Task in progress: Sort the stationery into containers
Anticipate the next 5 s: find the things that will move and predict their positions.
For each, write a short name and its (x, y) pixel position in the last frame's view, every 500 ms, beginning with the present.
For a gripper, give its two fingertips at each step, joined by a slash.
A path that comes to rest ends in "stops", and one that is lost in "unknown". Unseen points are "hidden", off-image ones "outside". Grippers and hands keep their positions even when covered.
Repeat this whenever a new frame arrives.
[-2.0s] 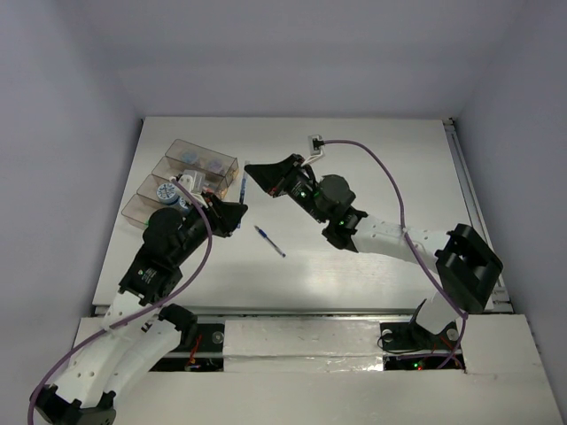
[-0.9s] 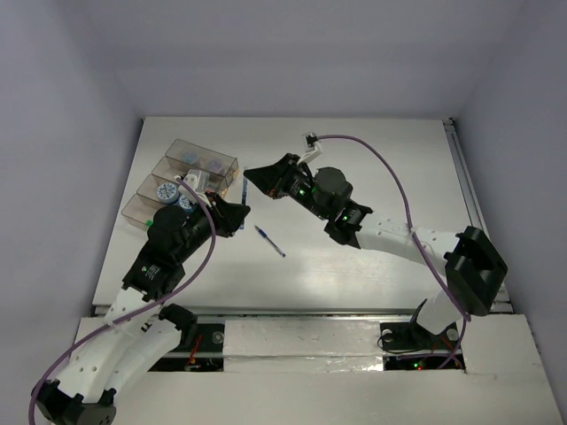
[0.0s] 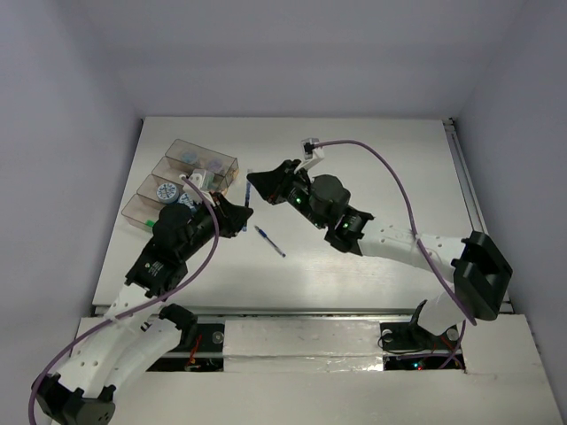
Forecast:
light blue pen: (247, 204) (246, 200) (237, 183) (236, 182) (243, 189) (247, 193) (249, 195) (252, 196) stops
clear pen cap: (250, 176) (249, 173) (233, 154) (230, 150) hidden hidden hidden hidden hidden hidden hidden
left gripper: (252, 210)/(251, 213) (251, 206)/(250, 209) (243, 189)/(242, 192) (243, 187)/(242, 191) (250, 194)/(248, 197) (254, 198)/(252, 201) (256, 199)/(255, 203) (258, 201)/(257, 204) stops
right gripper: (247, 175)/(248, 179) (248, 177)/(249, 180) (242, 199)/(243, 203) (243, 193)/(247, 199) (236, 171)/(250, 186) (233, 161)/(250, 178) (236, 160)/(245, 169) (239, 160)/(242, 164) (243, 161)/(246, 165) (243, 163)/(245, 168) (241, 165)/(244, 170)

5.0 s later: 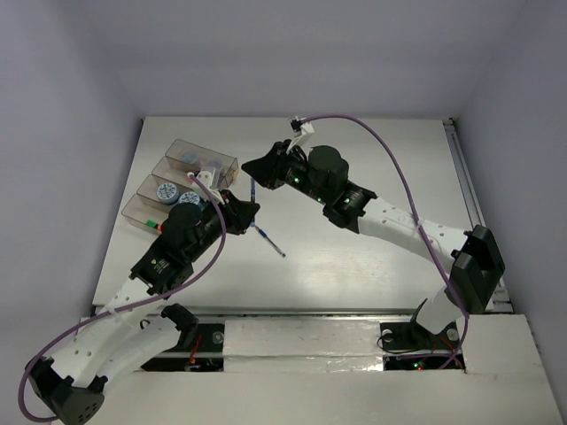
light blue pen: (252, 199) (251, 201) (250, 204) (243, 191) (240, 186) (228, 188) (213, 187) (208, 189) (209, 192) stops
left gripper: (260, 205)/(258, 208) (258, 206)/(256, 210) (256, 209)/(255, 212) (249, 194)/(249, 198) (246, 190)/(245, 193) (236, 191)/(235, 195) (222, 192)/(221, 196) (218, 194)/(217, 198) (219, 196)/(218, 200) stops
right gripper: (241, 166)/(244, 170) (237, 168)/(240, 173) (237, 172)/(240, 176) (230, 182)/(249, 203) (240, 178)/(257, 196) (269, 174)/(272, 179) (234, 197)/(240, 204) (227, 206)/(234, 213) (234, 210)/(241, 215) (241, 213)/(248, 218) (269, 213)/(278, 214)

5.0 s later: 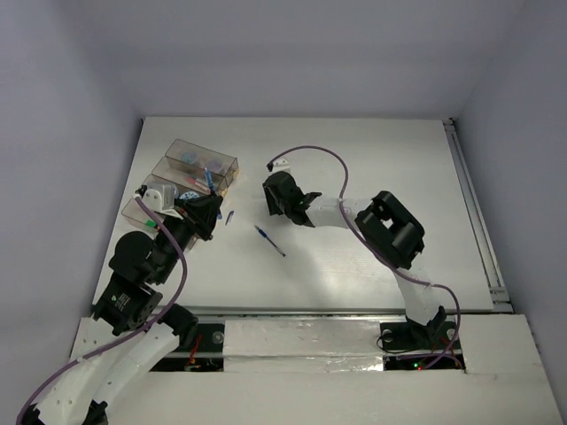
light blue pen: (213, 193) (214, 193) (213, 193) (213, 193) (210, 194) (210, 194) (210, 194) (210, 194) (212, 194) (223, 195) (243, 197)
left gripper: (222, 197)/(221, 201) (222, 197)/(221, 201) (221, 197)/(221, 201) (221, 197)/(221, 201) (220, 198)/(219, 202) (220, 198)/(219, 202) (220, 198)/(219, 202) (220, 198)/(219, 202) (222, 198)/(221, 202) (231, 200)/(230, 203) (251, 203)/(249, 206)
right gripper: (269, 213)/(278, 214) (258, 204)/(261, 209) (263, 190)/(266, 195) (255, 190)/(260, 195) (249, 187)/(255, 191) (250, 187)/(257, 190) (250, 190)/(258, 191) (249, 191)/(257, 192) (254, 195)/(258, 196) (267, 193)/(270, 195) (268, 150)/(270, 153)

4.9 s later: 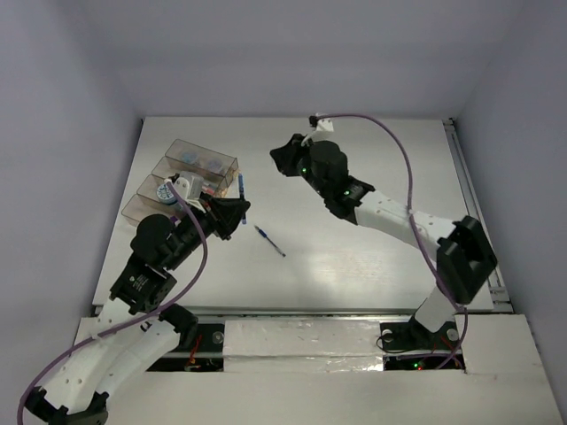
clear pen cap: hidden (261, 151) (256, 154) (250, 161) (248, 162) (250, 158) (251, 158) (250, 159) (248, 160) (245, 165) (246, 166)
right gripper: (270, 151)/(272, 155) (260, 144)/(261, 148) (254, 147)/(254, 150) (247, 155)/(248, 158) (245, 157)/(246, 160) (247, 153)/(248, 157) (248, 154)/(249, 157) (247, 155)/(248, 158) (245, 157)/(246, 160) (243, 162)/(244, 166) (243, 164)/(244, 167)

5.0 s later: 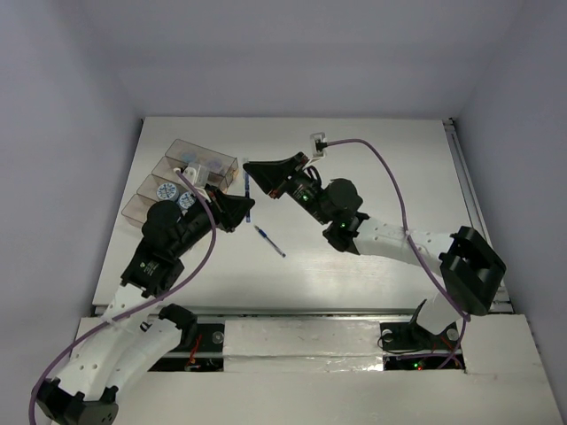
light blue pen: (247, 195) (250, 197) (249, 199) (249, 200) (247, 200) (246, 198) (242, 189) (234, 180) (226, 172) (209, 166) hidden
clear pen cap: (246, 166) (250, 169) (249, 171) (249, 172) (247, 173) (246, 171) (239, 162) (228, 154) (216, 147) (200, 150) hidden
left gripper: (254, 201)/(253, 205) (256, 203)/(255, 206) (256, 204)/(255, 208) (256, 206)/(254, 210) (254, 206)/(252, 210) (253, 203)/(252, 207) (248, 194)/(247, 197) (241, 185)/(241, 188) (233, 176)/(232, 179) (215, 169)/(214, 173) (205, 174)/(203, 177)
right gripper: (243, 164)/(244, 167) (246, 167)/(247, 171) (246, 169)/(247, 173) (246, 171)/(247, 175) (244, 171)/(245, 175) (244, 169)/(245, 172) (239, 183)/(246, 177) (258, 190)/(269, 181) (283, 198)/(298, 188) (305, 213)/(321, 204) (308, 218)/(324, 209)

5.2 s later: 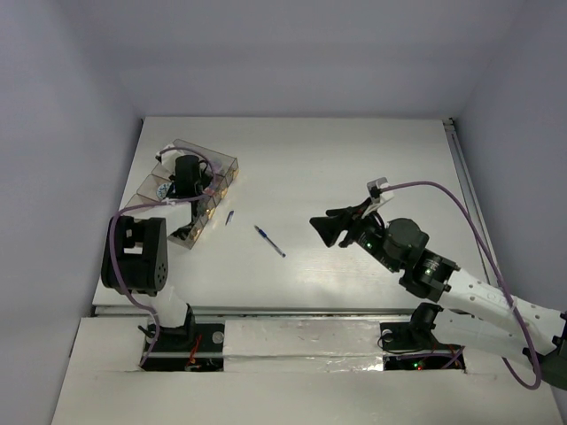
dark blue ballpoint pen: (270, 241) (270, 241) (270, 241) (270, 241) (270, 241) (270, 241) (267, 241) (262, 241) (249, 223) (220, 205) (198, 201)
left gripper: (200, 176)/(198, 179) (203, 182)/(201, 185) (204, 180)/(200, 188) (200, 178)/(196, 186) (251, 219)/(243, 226) (269, 233)/(260, 241) (270, 237)/(262, 242) (264, 239)/(259, 240) (251, 223)/(247, 225) (223, 204)/(221, 208) (202, 198)/(201, 203)
right gripper: (309, 220)/(326, 212) (308, 221)/(325, 212) (308, 221)/(325, 212) (312, 220)/(321, 214) (307, 227)/(309, 226) (318, 221)/(320, 222) (316, 225)/(319, 227) (312, 227)/(316, 230) (297, 224)/(307, 235) (255, 219)/(265, 225) (219, 215)/(229, 216)

